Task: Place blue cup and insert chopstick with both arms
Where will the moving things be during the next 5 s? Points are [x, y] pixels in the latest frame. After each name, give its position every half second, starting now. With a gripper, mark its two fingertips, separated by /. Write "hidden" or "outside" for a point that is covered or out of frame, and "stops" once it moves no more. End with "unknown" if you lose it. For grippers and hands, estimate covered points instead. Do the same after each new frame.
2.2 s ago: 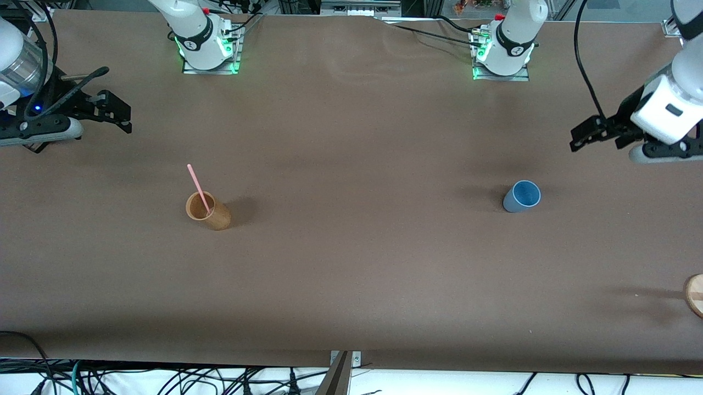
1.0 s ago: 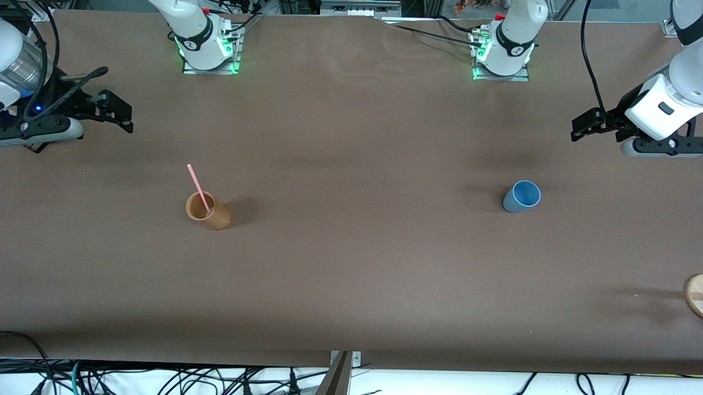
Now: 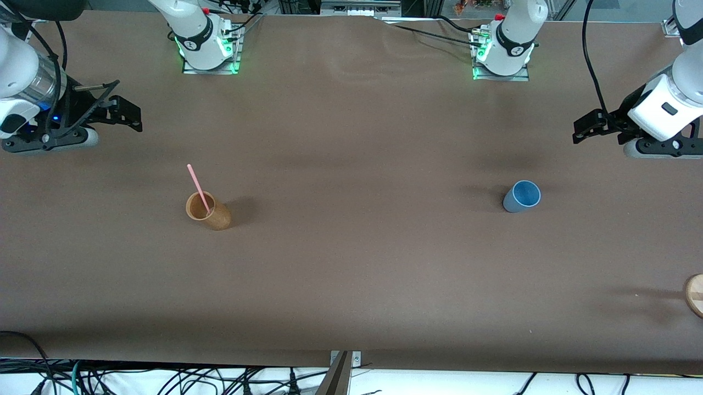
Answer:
blue cup: [522, 196] [522, 196] [522, 196] [522, 196] [522, 196] [522, 196] [522, 196] [520, 197] [488, 200] hidden hidden
pink chopstick: [201, 192] [201, 192] [201, 192] [201, 192] [201, 192] [200, 192] [198, 192] [197, 193] [191, 188] [182, 174] [200, 173]
robot's left gripper: [575, 139]/[616, 140] [574, 142]/[615, 142] [553, 148]/[593, 151] [514, 188]/[548, 191] [498, 192]/[529, 196] [493, 192]/[523, 195] [493, 194]/[514, 195] [507, 196]/[508, 196] [478, 200]/[480, 200] [388, 201]/[390, 200] [365, 206]/[367, 205]
robot's right gripper: [96, 134]/[139, 128] [106, 142]/[147, 136] [142, 177]/[178, 171] [170, 198]/[202, 192] [184, 190]/[211, 185] [193, 186]/[208, 183] [200, 185]/[202, 184] [195, 185]/[197, 185] [182, 166]/[184, 166] [168, 147]/[170, 146] [194, 147]/[196, 146]

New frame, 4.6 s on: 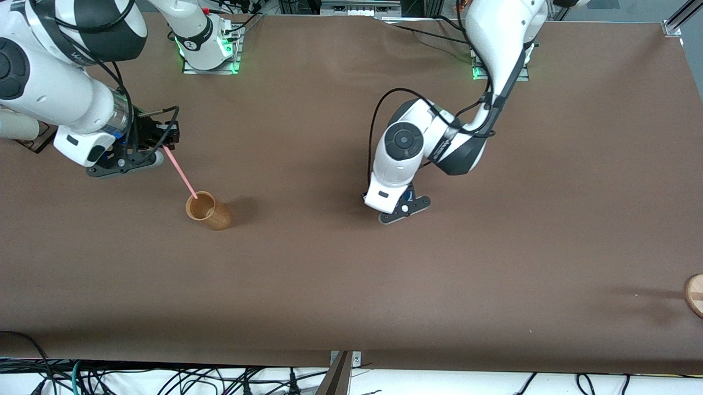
pink chopstick: [180, 171] [206, 174] [232, 177] [284, 167] [333, 159] [372, 156] [380, 164] [381, 177] [383, 187] stops
robot's left gripper: [379, 203]/[381, 202] [364, 207]/[365, 206] [357, 215]/[373, 204] [380, 203]/[411, 187] [545, 188]/[583, 184] [609, 142]/[646, 136] [590, 127]/[630, 131] [582, 131]/[622, 135] stops
robot's right gripper: [170, 146]/[173, 146] [201, 149]/[203, 148] [226, 153]/[228, 153] [281, 141]/[283, 141] [338, 136]/[340, 136] [378, 137]/[379, 138] [385, 145]/[387, 146] [382, 154]/[387, 156] [360, 162]/[385, 173] [277, 162]/[313, 166] [151, 153]/[190, 143]

